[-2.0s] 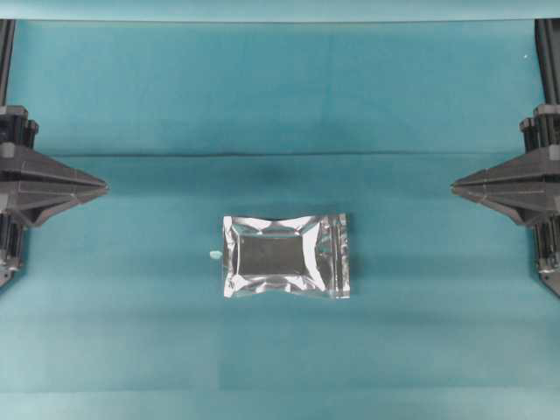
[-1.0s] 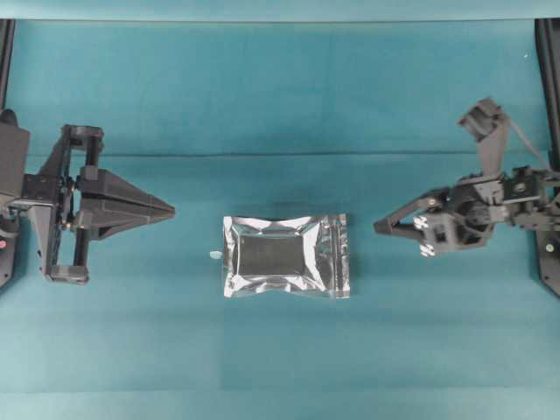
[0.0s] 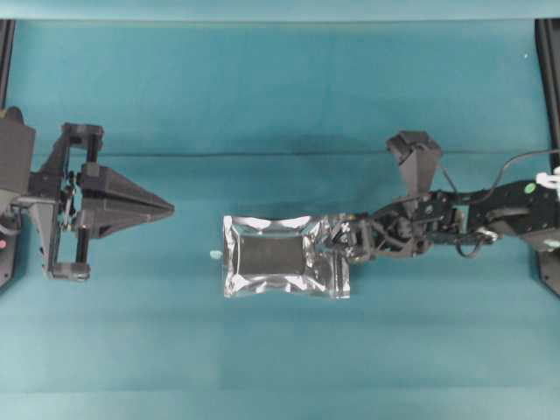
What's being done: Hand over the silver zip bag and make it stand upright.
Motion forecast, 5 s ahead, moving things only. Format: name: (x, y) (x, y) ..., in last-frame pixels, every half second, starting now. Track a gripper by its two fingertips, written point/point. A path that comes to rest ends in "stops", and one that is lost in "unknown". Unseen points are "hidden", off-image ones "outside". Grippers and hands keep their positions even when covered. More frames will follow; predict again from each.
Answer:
silver zip bag: (286, 256) (286, 256) (286, 256) (284, 257) (280, 257) (277, 257) (286, 246) (290, 238) (286, 235) (282, 234) (280, 232)
robot's left gripper: (177, 202)/(176, 214) (177, 202)/(176, 214) (178, 203)/(177, 215) (178, 203)/(177, 215) (178, 204)/(177, 216) (176, 197)/(176, 210) (162, 192)/(160, 209) (159, 191)/(157, 220) (158, 175)/(156, 227) (161, 177)/(160, 230) (199, 187)/(202, 242)
robot's right gripper: (323, 241)/(359, 236) (310, 243)/(347, 237) (313, 245)/(344, 240) (321, 242)/(326, 241) (323, 245)/(325, 245) (302, 228)/(304, 226) (292, 212)/(293, 209) (283, 199)/(283, 196) (273, 211)/(273, 208) (265, 221)/(265, 218) (265, 222)/(265, 219)

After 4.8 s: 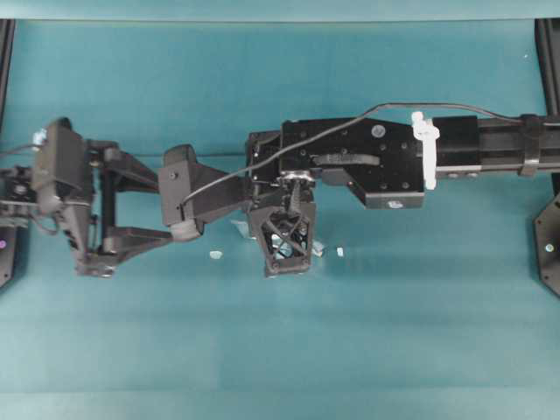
robot's left gripper: (183, 183)/(184, 240) (219, 193)/(223, 246) (250, 191)/(254, 245) (267, 195)/(272, 248) (286, 199)/(292, 250) (288, 206)/(292, 238) (289, 219)/(291, 235) (286, 223)/(288, 238) stops
robot's right gripper: (264, 224)/(263, 221) (270, 222)/(269, 219) (266, 222)/(266, 219) (266, 222)/(265, 219) (264, 222)/(264, 219) (262, 222)/(262, 219) (268, 220)/(268, 215) (268, 240)/(262, 193) (283, 219)/(280, 164) (311, 209)/(315, 151) (365, 206)/(368, 146)

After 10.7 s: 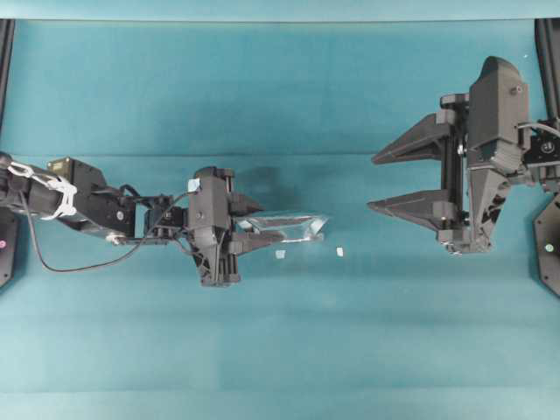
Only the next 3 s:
robot's right gripper: (374, 211)/(378, 154) (375, 211)/(378, 154) (375, 212)/(378, 155) (375, 213)/(378, 156) (375, 216)/(378, 158) (376, 221)/(378, 164) (376, 224)/(377, 167)

